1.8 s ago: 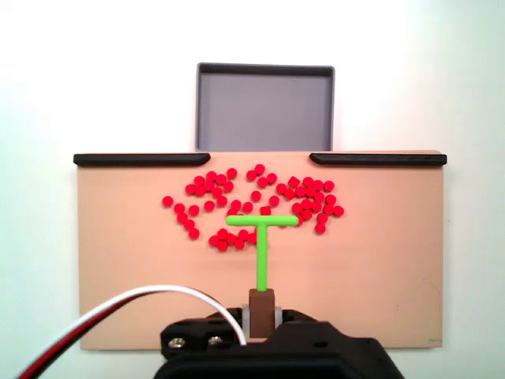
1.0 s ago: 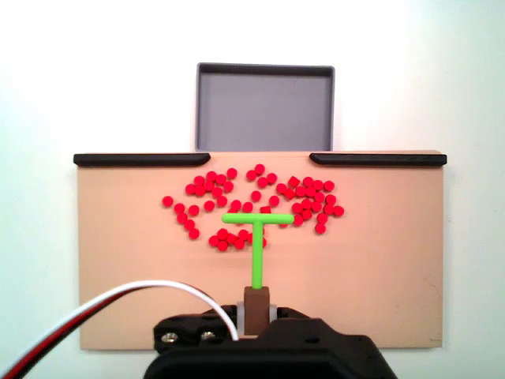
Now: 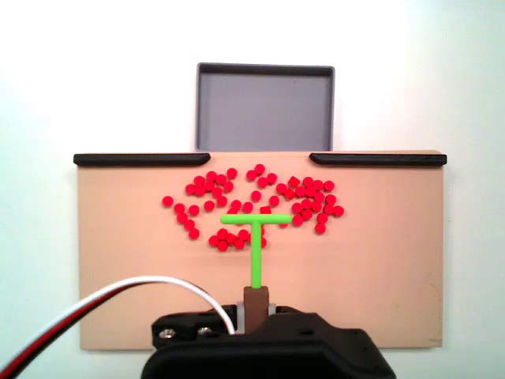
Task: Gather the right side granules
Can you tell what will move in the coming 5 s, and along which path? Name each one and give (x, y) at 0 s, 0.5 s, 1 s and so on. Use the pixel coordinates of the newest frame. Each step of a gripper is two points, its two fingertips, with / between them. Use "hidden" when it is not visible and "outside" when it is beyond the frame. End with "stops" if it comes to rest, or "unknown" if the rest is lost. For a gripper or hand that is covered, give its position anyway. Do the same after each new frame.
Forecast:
green T-shaped pusher with brown handle: (256, 271) (271, 272) (287, 273) (317, 285) (367, 313) (410, 316) (424, 284) (416, 257) (409, 240) (403, 237) (395, 232)
black robot gripper: (238, 309)/(275, 310) (259, 312)/(297, 309) (281, 316)/(318, 308) (323, 330)/(356, 313) (391, 354)/(414, 325) (439, 350)/(455, 319) (452, 317)/(467, 286) (443, 287)/(456, 257) (436, 267)/(448, 237) (431, 263)/(442, 232) (422, 257)/(432, 226)

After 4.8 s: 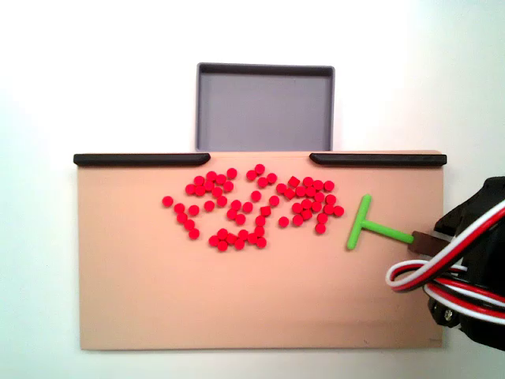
green T-shaped pusher with brown handle: (398, 235) (389, 228) (380, 222) (371, 216) (358, 212) (347, 210) (352, 214) (360, 219) (368, 224) (300, 241) (257, 250)
cluster of red granules: (310, 204) (308, 203) (307, 203) (304, 202) (295, 199) (283, 198) stops
red cylindrical granule: (294, 182) (292, 181) (291, 180) (289, 178) (284, 172) (269, 155) (256, 136) (243, 130) (230, 123) stops
black robot gripper: (425, 260)/(436, 229) (416, 253)/(426, 222) (407, 246)/(416, 214) (397, 239)/(405, 207) (384, 234)/(392, 202) (373, 231)/(381, 200) (374, 243)/(390, 213) (377, 257)/(401, 230) (380, 271)/(413, 247) (294, 282)/(330, 276) (238, 289)/(276, 290)

